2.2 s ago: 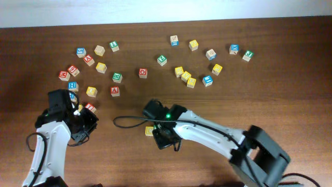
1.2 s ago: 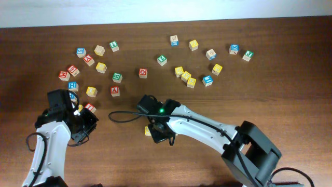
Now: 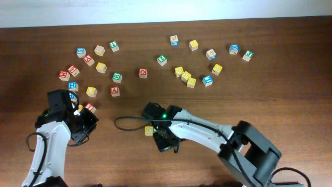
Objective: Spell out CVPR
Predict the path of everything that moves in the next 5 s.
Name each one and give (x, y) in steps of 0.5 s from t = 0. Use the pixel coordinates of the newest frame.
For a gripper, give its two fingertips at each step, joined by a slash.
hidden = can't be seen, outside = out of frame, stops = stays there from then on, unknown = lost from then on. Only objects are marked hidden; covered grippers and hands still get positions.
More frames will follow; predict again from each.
robot's left gripper: (94, 126)/(94, 126) (94, 126)/(94, 126) (99, 126)/(99, 126) (99, 126)/(99, 126) (99, 126)/(99, 126) (99, 127)/(99, 127) (99, 127)/(99, 127) (100, 128)/(100, 128) (100, 127)/(100, 127) (100, 128)/(100, 128) (105, 130)/(105, 130)
robot's right gripper: (168, 146)/(168, 146) (166, 143)/(166, 143) (163, 149)/(163, 149) (164, 146)/(164, 146) (163, 148)/(163, 148) (158, 139)/(158, 139) (160, 138)/(160, 138) (172, 127)/(172, 127) (172, 143)/(172, 143) (169, 141)/(169, 141) (169, 131)/(170, 131)

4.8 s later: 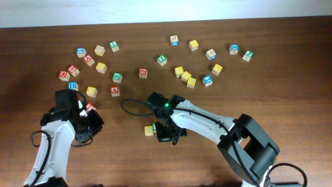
robot's left gripper: (100, 128)/(100, 128) (121, 135)/(121, 135) (140, 132)/(140, 132) (141, 133)/(141, 133) (142, 130)/(142, 130) (143, 126)/(143, 126) (142, 108)/(142, 108) (155, 117)/(155, 117) (156, 120)/(156, 120) (132, 125)/(132, 125) (136, 133)/(136, 133)
robot's right gripper: (169, 140)/(169, 140) (189, 119)/(189, 119) (187, 127)/(187, 127) (179, 134)/(179, 134) (180, 135)/(180, 135) (179, 135)/(180, 135) (184, 128)/(184, 128) (203, 116)/(203, 116) (203, 116)/(204, 116) (189, 127)/(189, 127) (183, 131)/(183, 131)

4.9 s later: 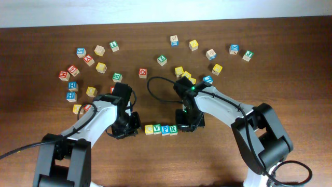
robot's left gripper: (135, 134)/(135, 134) (142, 130)/(142, 130) (142, 126)/(142, 126) (123, 126)/(123, 126) (111, 127)/(111, 127) stops
robot's right gripper: (183, 130)/(184, 131) (177, 132)/(177, 132) (177, 131)/(177, 131) (186, 134)/(186, 134) (161, 142)/(162, 142) (166, 138)/(166, 138) (164, 138)/(164, 138) (164, 137)/(164, 137) (163, 136)/(164, 136) (173, 139)/(174, 139) (175, 135)/(175, 135)

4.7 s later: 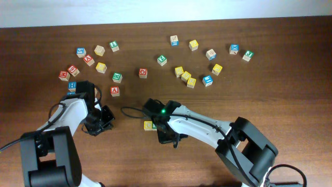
robot's left gripper: (111, 127)/(111, 127) (111, 127)/(111, 127) (119, 126)/(119, 126) (136, 126)/(136, 126) (140, 127)/(140, 127) (141, 127)/(141, 127) (141, 127)/(141, 127) (138, 128)/(138, 128) (111, 112)/(111, 112) (90, 124)/(117, 112) (90, 124)/(117, 112)
robot's right gripper: (173, 138)/(173, 138) (173, 135)/(173, 135) (189, 117)/(189, 117) (184, 127)/(184, 127) (177, 129)/(177, 129) (176, 128)/(176, 128) (176, 128)/(176, 128) (177, 129)/(178, 129) (200, 118)/(203, 118) (203, 129)/(233, 129) (206, 110)/(234, 111)

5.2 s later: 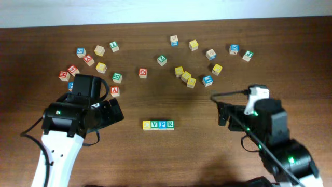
robot's left gripper: (90, 124)/(117, 112) (90, 124)/(117, 112) (90, 124)/(117, 112) (90, 124)/(117, 112) (90, 124)/(117, 112) (90, 113)/(118, 106) (88, 130)/(115, 128) (84, 119)/(111, 118) stops
robot's right gripper: (220, 104)/(246, 105) (233, 112)/(258, 111) (237, 111)/(262, 113) stops

